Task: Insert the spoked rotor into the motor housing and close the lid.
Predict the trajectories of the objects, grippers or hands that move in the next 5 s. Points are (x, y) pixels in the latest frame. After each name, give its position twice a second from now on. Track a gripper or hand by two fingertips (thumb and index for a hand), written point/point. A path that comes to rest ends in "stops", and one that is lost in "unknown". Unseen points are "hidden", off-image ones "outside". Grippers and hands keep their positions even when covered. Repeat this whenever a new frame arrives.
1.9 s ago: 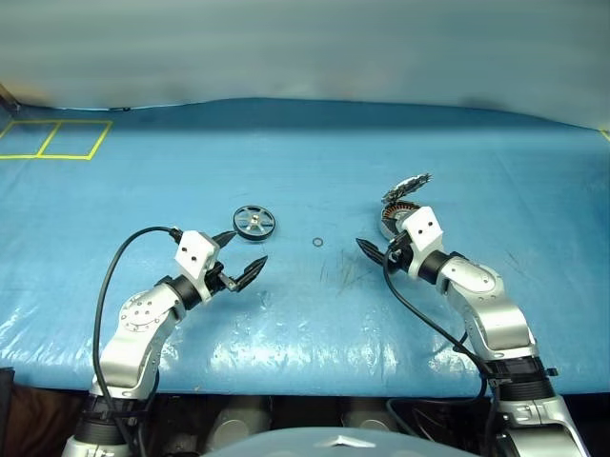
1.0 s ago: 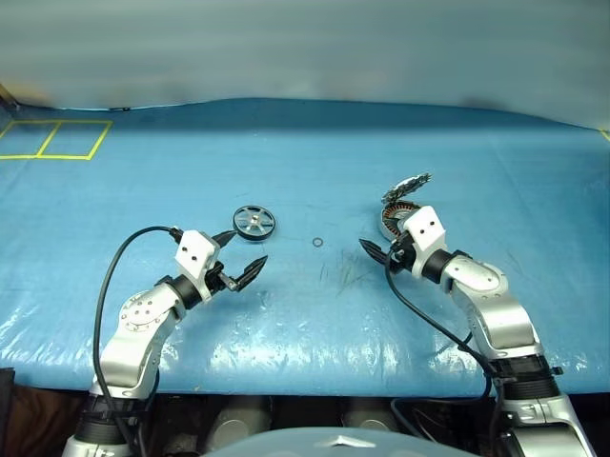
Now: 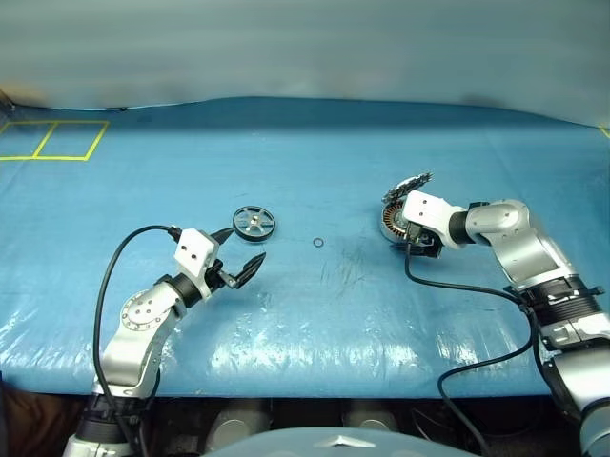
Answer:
motor housing with copper coils: (401, 222) (401, 223) (400, 224) (377, 248) (339, 275) (307, 274) (297, 273) (293, 274) (295, 262) (307, 230) (359, 230)
round metal lid with circuit board: (407, 188) (413, 192) (418, 196) (402, 219) (365, 247) (332, 248) (311, 241) (298, 240) (300, 221) (319, 181) (381, 185)
left gripper: (234, 228)/(266, 252) (235, 231)/(267, 255) (236, 234)/(268, 258) (239, 237)/(270, 261) (239, 241)/(270, 265) (239, 243)/(270, 266) (238, 245)/(268, 269) stops
right gripper: (390, 247)/(403, 208) (390, 245)/(402, 208) (391, 244)/(401, 208) (369, 268)/(380, 230) (329, 298)/(343, 255) (296, 298)/(311, 254) (303, 285)/(319, 245) (326, 269)/(347, 240) (335, 256)/(358, 235) (331, 255)/(356, 233) (328, 257)/(352, 236)
human hand: outside outside outside outside outside outside outside (461, 235)/(452, 238) (364, 193)/(359, 191) (330, 172)/(327, 156) (382, 180)/(384, 163)

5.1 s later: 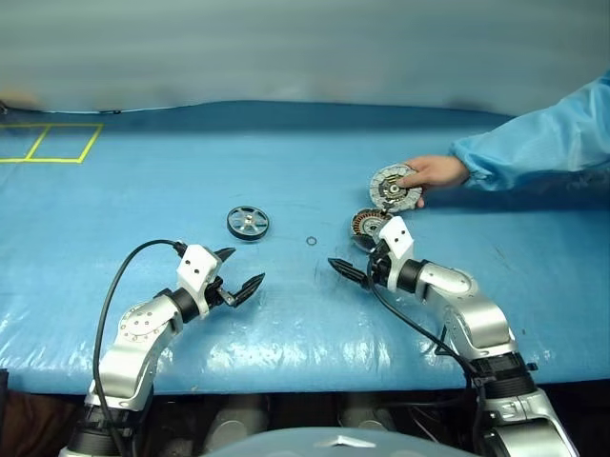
motor housing with copper coils: (372, 231) (404, 255) (404, 259) (404, 261) (406, 262) (395, 265) (337, 272) (308, 270) (295, 271) (291, 271) (289, 271)
round metal lid with circuit board: (396, 188) (431, 212) (426, 212) (425, 213) (426, 215) (415, 219) (356, 224) (325, 222) (306, 220) (300, 220) (297, 220)
right gripper: (328, 258)/(351, 237) (338, 254)/(361, 227) (368, 268)/(389, 236) (395, 289)/(409, 247) (395, 293)/(408, 250) (387, 289)/(397, 251) (332, 299)/(341, 258) (300, 291)/(314, 252) (291, 273)/(307, 242) (313, 264)/(331, 239) (311, 257)/(329, 235)
human hand: (396, 183)/(399, 167) (437, 215)/(426, 190) outside outside outside outside outside outside outside outside outside

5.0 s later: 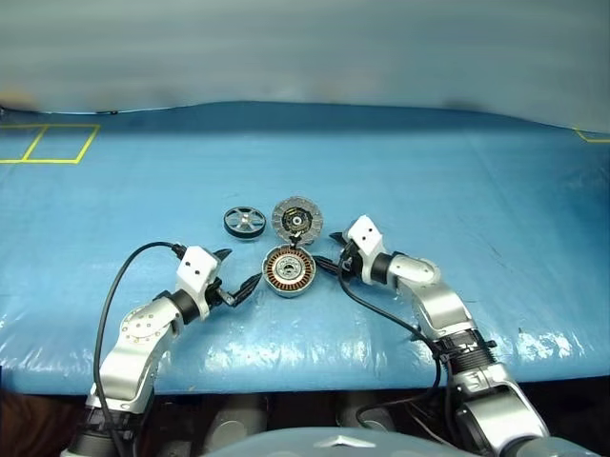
motor housing with copper coils: (289, 271) (281, 271) stops
small dark ring washer: hidden hidden hidden (340, 262) (299, 265) (279, 262) (278, 266) stops
left gripper: (232, 249)/(262, 273) (231, 251)/(262, 274) (231, 252)/(261, 276) (233, 255)/(262, 279) (234, 261)/(261, 288) stops
right gripper: (311, 257)/(329, 235) (300, 251)/(315, 233) (304, 248)/(310, 238) (330, 263)/(337, 254) (296, 272)/(301, 259) (274, 267)/(281, 255) (274, 269)/(280, 259) (274, 268)/(280, 258) (274, 269)/(280, 259) (272, 273)/(279, 258) (269, 276)/(278, 256)

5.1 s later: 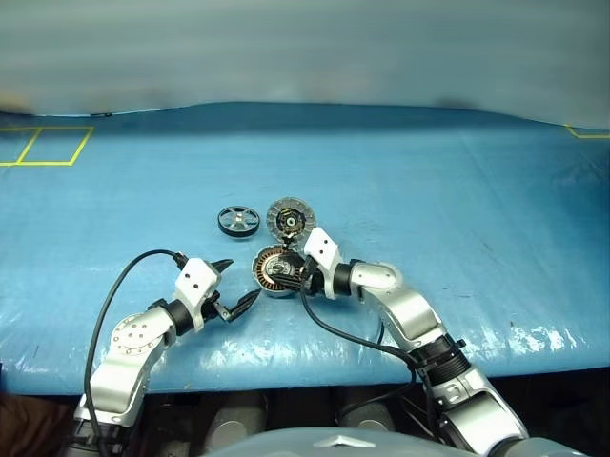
right gripper: (268, 276)/(278, 256) (274, 266)/(277, 262) (274, 268)/(276, 264) (272, 265)/(274, 261) (274, 260)/(277, 257) (274, 262)/(277, 259) (274, 263)/(277, 260) stops

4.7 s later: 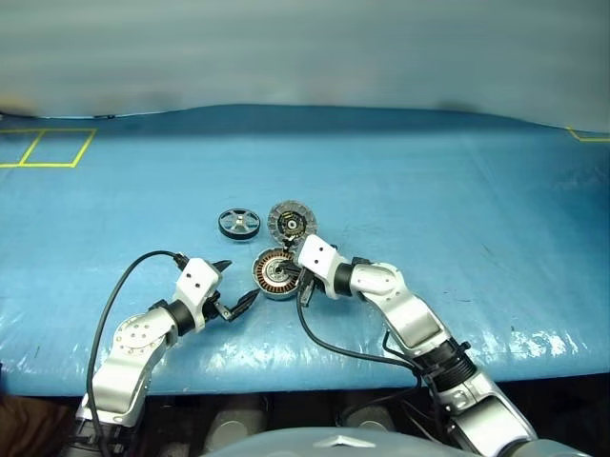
left gripper: (233, 261)/(259, 289) (232, 261)/(259, 288) (236, 266)/(263, 293) (240, 269)/(267, 296) (243, 268)/(269, 297) (243, 268)/(269, 297) (243, 268)/(269, 297) (243, 269)/(269, 297) (242, 270)/(269, 297) (236, 267)/(263, 294) (220, 232)/(248, 264)

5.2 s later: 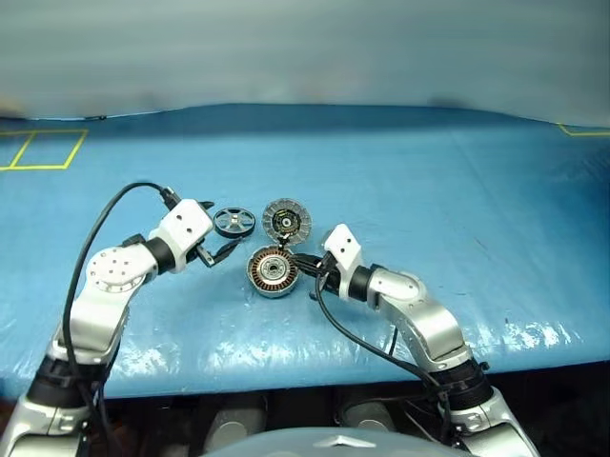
spoked rotor: (234, 223) (231, 224) (233, 226) (227, 227) (221, 226) (214, 224) (207, 221) stops
left gripper: (214, 203)/(241, 239) (213, 204)/(232, 226) (230, 211)/(246, 239) (223, 216)/(236, 246) (217, 219)/(228, 247) (210, 217)/(223, 244) (203, 216)/(218, 241) (201, 217)/(218, 234) (201, 222)/(221, 239) (191, 222)/(213, 237) (193, 228)/(214, 240)

